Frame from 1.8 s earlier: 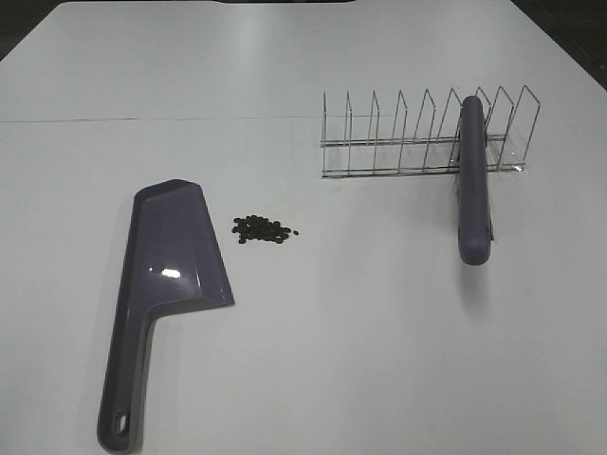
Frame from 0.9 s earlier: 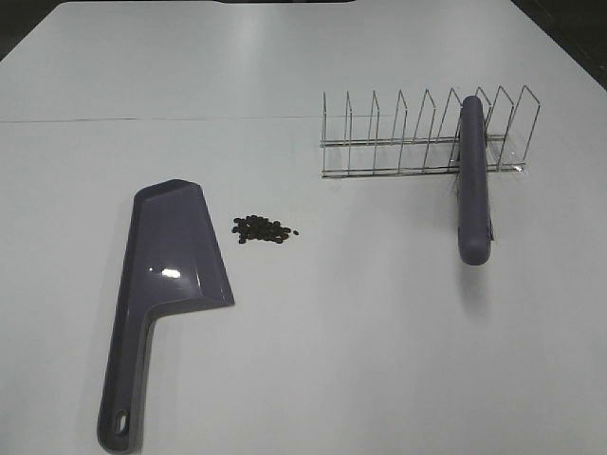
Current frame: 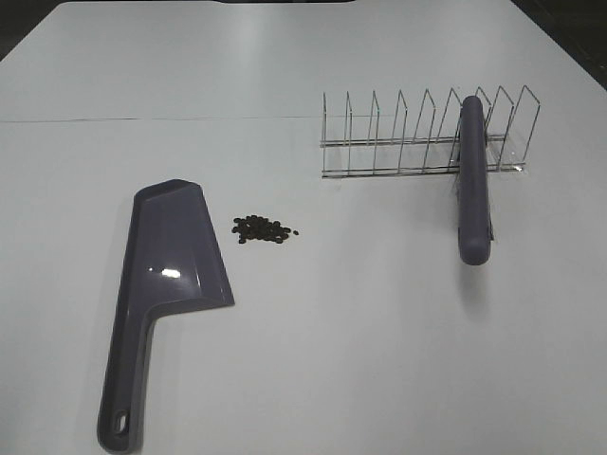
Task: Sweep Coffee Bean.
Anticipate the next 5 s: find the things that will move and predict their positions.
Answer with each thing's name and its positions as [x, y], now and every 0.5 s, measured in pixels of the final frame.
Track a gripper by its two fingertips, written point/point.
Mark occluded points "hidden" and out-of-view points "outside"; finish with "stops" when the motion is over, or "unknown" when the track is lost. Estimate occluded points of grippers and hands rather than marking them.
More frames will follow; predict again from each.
dark purple dustpan: [159, 289] [159, 289] [159, 289] [159, 289] [159, 289] [159, 289] [159, 289] [159, 289] [159, 289] [158, 289] [135, 294]
left gripper: outside outside outside outside outside outside outside [34, 312]/[120, 306] [86, 357]/[171, 359] [95, 359]/[146, 362] [57, 355]/[95, 362]

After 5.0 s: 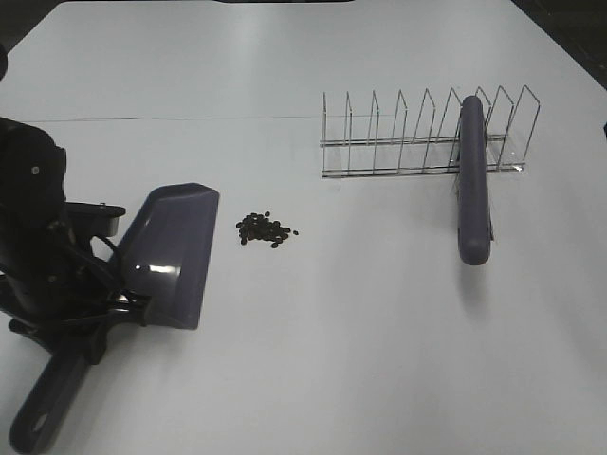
dark purple dustpan: [135, 294] [118, 267] [110, 247] [118, 239] [146, 248] [162, 252] [159, 250] [155, 249] [156, 253] [156, 259] [154, 263]
purple hand brush with black bristles: [473, 180] [473, 180] [473, 180] [473, 180] [473, 180] [492, 177] [514, 142] [488, 149] [409, 210] [311, 230] [243, 226]
left gripper: [57, 355]/[95, 362] [33, 321]/[70, 330] [21, 294]/[56, 304] [27, 276]/[59, 288] [59, 285]/[87, 299] [76, 289]/[101, 304] [73, 286]/[99, 301] [70, 284]/[96, 300] [71, 288]/[96, 304] [72, 295]/[98, 312] [69, 301]/[97, 318]
right gripper: outside outside [514, 102]/[585, 107] [458, 108]/[533, 112] [447, 150]/[511, 150] [461, 172]/[506, 166] [485, 137]/[516, 125] [454, 145]/[487, 130] [371, 210]/[400, 194] [275, 226]/[303, 212] [206, 216]/[243, 206]

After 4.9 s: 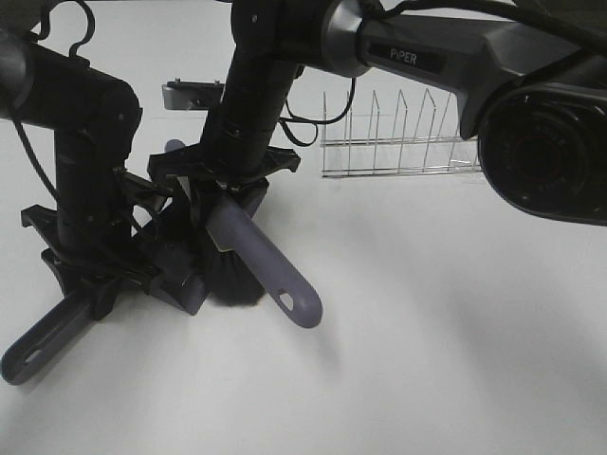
dark purple dustpan: [156, 264] [145, 259] [135, 255] [125, 251] [124, 247] [126, 246] [126, 246] [128, 245] [135, 243] [147, 234] [153, 227]
purple hand brush with black bristles: [237, 237] [279, 158] [322, 79] [464, 147] [532, 192] [526, 189] [501, 168] [486, 151] [483, 149] stops
left gripper: [70, 300]/[98, 318] [64, 302]/[95, 315] [58, 303]/[91, 312] [51, 303]/[85, 311] [55, 300]/[91, 306] [60, 299]/[96, 304] [60, 299]/[96, 304] [60, 298]/[97, 304] [69, 295]/[106, 301] [84, 288]/[121, 293] [90, 283]/[128, 286]
right gripper: [200, 227]/[237, 217] [242, 147]/[278, 135] [284, 68]/[320, 54] [432, 144]/[471, 130] [505, 194]/[544, 181] [501, 189]/[536, 179] [476, 163]/[507, 155] [466, 138]/[496, 134] [460, 129]/[500, 128] [476, 108]/[544, 104] [564, 154]/[592, 151]

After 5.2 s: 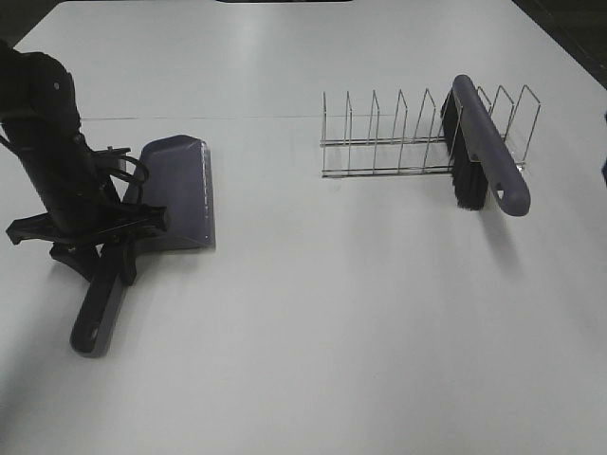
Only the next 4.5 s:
left gripper: [91, 282]/[129, 284] [75, 263]/[142, 259] [28, 174]/[119, 175] [0, 104]/[49, 102] outside outside outside outside outside outside

